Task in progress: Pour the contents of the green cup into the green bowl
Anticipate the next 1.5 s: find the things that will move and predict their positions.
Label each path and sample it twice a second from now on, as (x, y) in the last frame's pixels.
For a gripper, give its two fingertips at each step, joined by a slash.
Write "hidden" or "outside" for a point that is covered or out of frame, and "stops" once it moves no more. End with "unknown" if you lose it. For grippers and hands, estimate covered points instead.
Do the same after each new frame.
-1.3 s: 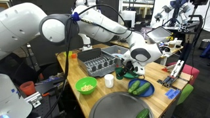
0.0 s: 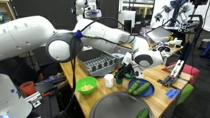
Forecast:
gripper: (115, 78)/(118, 71) (115, 76)/(118, 70) (117, 73)/(119, 66) (117, 73)/(119, 66)

